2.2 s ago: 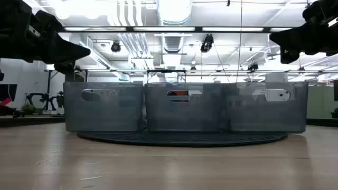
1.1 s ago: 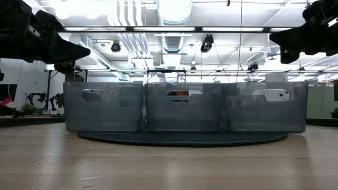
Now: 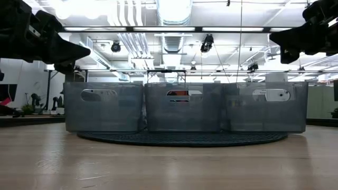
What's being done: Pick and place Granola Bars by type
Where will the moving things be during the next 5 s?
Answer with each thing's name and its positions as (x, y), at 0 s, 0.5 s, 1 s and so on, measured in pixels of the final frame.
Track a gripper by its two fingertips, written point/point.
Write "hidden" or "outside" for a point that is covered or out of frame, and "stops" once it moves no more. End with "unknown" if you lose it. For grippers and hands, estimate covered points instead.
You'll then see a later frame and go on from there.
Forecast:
robot's left gripper: (90, 60)/(90, 60) (90, 60)/(90, 60) (90, 60)/(90, 60) (91, 57)/(91, 57) (92, 53)/(92, 53) (94, 24)/(94, 24) outside outside outside outside outside
robot's right gripper: (271, 37)/(271, 37) (271, 37)/(271, 37) (271, 37)/(271, 37) (271, 37)/(271, 37) (269, 38)/(268, 38) (271, 17)/(271, 17) outside outside outside outside outside

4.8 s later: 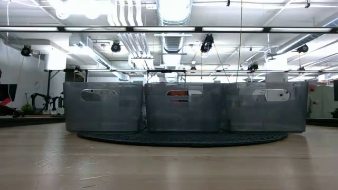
robot's right gripper: outside outside outside outside outside (215, 7)/(215, 7) (210, 17)/(212, 23) (216, 20)/(215, 30) (225, 13)/(222, 21) (225, 26)/(228, 34) (224, 43)/(234, 51)

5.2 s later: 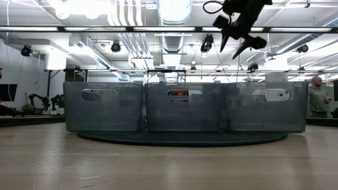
robot's right gripper: (220, 53)/(231, 59) (225, 76)/(237, 79) (221, 89)/(233, 94) (204, 95)/(216, 100) (209, 107)/(222, 109) (213, 112)/(227, 113) (214, 117)/(227, 119) (213, 122)/(227, 124) (214, 122)/(224, 124) (216, 123)/(219, 123) (215, 118)/(217, 119)

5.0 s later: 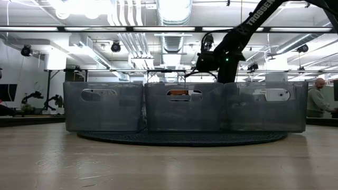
red and blue wrapped granola bar: hidden (208, 84) (189, 58) (155, 42) (121, 44) (122, 54) (119, 84) (117, 113) (116, 119) stops
robot's right gripper: (215, 118)/(217, 119) (211, 98)/(213, 99) (187, 54)/(188, 56) (160, 31)/(161, 33) (125, 48)/(126, 51) (126, 57)/(128, 58) (124, 55)/(129, 60) (122, 51)/(131, 63) outside/(142, 6) outside/(179, 3) (194, 4)/(194, 4)

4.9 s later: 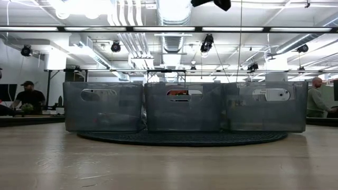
robot's left gripper: outside outside (153, 9)/(153, 8) (155, 20)/(159, 13) (159, 44)/(165, 40) (150, 70)/(158, 67) (144, 87)/(154, 84) (143, 98)/(153, 94) (142, 99)/(152, 96) (141, 106)/(152, 102) (143, 111)/(154, 108)
robot's right gripper: (192, 3)/(193, 4) (194, 5)/(194, 5) (198, 8)/(198, 8) (204, 2)/(204, 2) outside outside stops

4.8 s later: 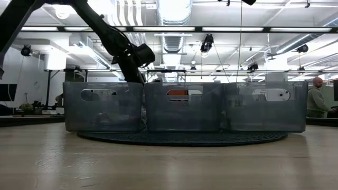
white and red wrapped granola bar: hidden hidden hidden hidden hidden hidden hidden hidden (161, 78) (148, 73) (127, 64)
robot's left gripper: (142, 109)/(153, 105) (144, 112)/(154, 108) (145, 112)/(154, 109) (148, 111)/(152, 109) (151, 110)/(156, 108) (149, 115)/(159, 111) (151, 118)/(159, 115) (159, 108)/(162, 106) (164, 87)/(167, 85) (160, 61)/(163, 59) (140, 70)/(143, 67)

